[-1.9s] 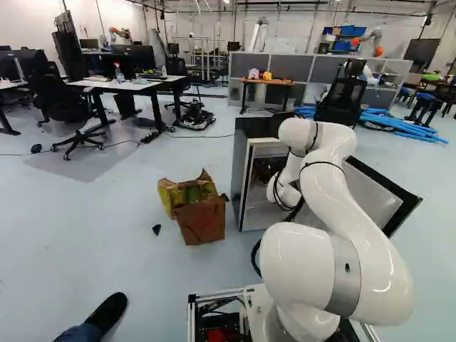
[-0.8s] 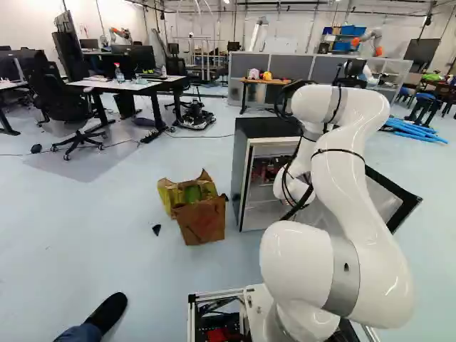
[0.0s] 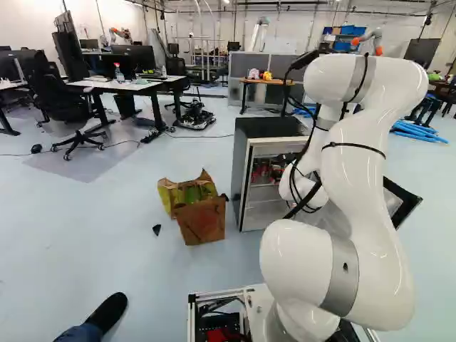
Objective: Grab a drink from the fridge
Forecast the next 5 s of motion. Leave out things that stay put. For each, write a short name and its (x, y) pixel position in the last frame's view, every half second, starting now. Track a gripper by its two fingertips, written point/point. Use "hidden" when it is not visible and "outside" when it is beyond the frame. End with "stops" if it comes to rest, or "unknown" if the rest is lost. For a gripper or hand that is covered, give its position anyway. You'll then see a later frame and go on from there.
red soda can: (277, 175) (281, 175) (284, 172) (285, 167) (286, 162) (288, 160) (289, 158) (289, 154) (289, 144) (288, 134) (285, 128)
robot's right gripper: (271, 171)/(279, 171) (275, 171)/(283, 171) (277, 168)/(286, 168) (279, 162)/(288, 162) (280, 158)/(290, 157) (281, 155)/(291, 155) (282, 155)/(292, 154) (283, 149)/(293, 148) (283, 140)/(293, 139) (282, 130)/(292, 129) (279, 124)/(289, 122)

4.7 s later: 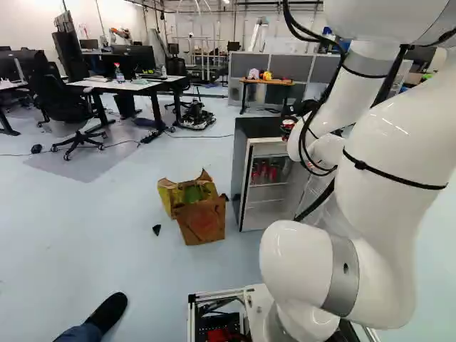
red soda can: (288, 130) (284, 127) (280, 125) (278, 125) stops
robot's right gripper: (281, 127)/(291, 125) (277, 123)/(287, 121) (274, 121)/(283, 120) (271, 121)/(280, 120) (270, 122)/(279, 121) (270, 123)/(278, 122) (270, 123)/(278, 122) (270, 123)/(278, 122) (264, 123)/(286, 122) (266, 126)/(291, 125) (274, 129)/(300, 129)

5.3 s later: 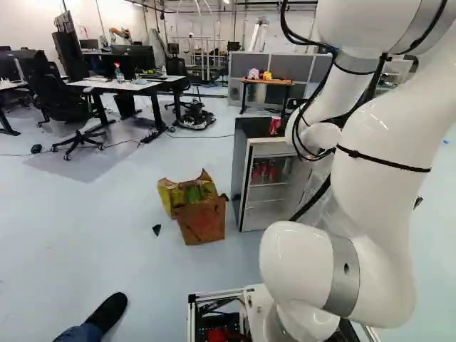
robot's right gripper: (280, 129)/(307, 130) (293, 129)/(322, 130) (307, 131)/(339, 133) (322, 132)/(356, 136) (335, 141)/(370, 147) (345, 146)/(382, 154) (354, 151)/(391, 161) (364, 156)/(400, 170) (375, 163)/(412, 181) (386, 171)/(423, 193) (386, 174)/(423, 196)

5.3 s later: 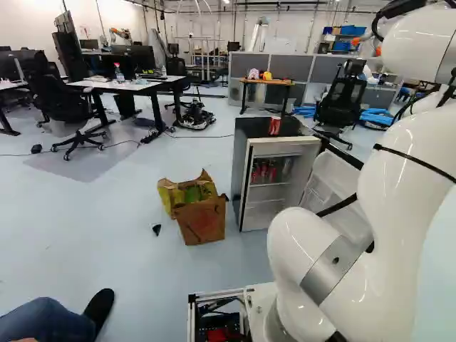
black mini fridge door with white lining: (353, 206) (353, 206) (351, 207) (349, 207) (346, 209) (341, 210) (334, 212) (328, 213) (321, 213) (314, 213) (306, 213)
robot's right gripper: (385, 175)/(422, 198) (382, 177)/(419, 200) (379, 181)/(417, 205) (376, 184)/(415, 208) (372, 184)/(410, 208) (365, 185)/(403, 209) (358, 187)/(397, 210) (350, 188)/(390, 210) (342, 188)/(382, 207) (334, 186)/(374, 203) (325, 184)/(364, 197)

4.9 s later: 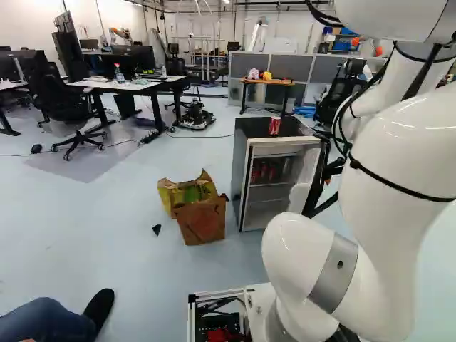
black mini fridge door with white lining: (307, 213) (301, 211) (296, 209) (292, 205) (288, 201) (284, 197) (282, 193) (282, 189) stops
robot's right gripper: (327, 184)/(366, 198) (317, 180)/(355, 190) (308, 176)/(343, 182) (299, 173)/(332, 175) (290, 169)/(322, 168) (283, 165)/(312, 161) (277, 159)/(304, 154) (274, 157)/(300, 152) stops

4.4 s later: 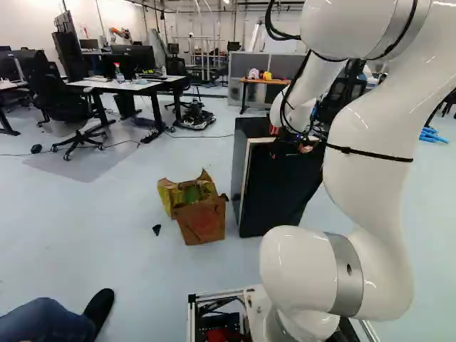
robot's right gripper: (273, 157)/(298, 151) (272, 157)/(298, 152) (272, 156)/(297, 151) (271, 155)/(296, 150) (271, 154)/(296, 149) (271, 154)/(296, 149) (274, 159)/(301, 154) (273, 156)/(300, 152) (270, 150)/(298, 147) (269, 139)/(297, 138) (269, 134)/(297, 134)

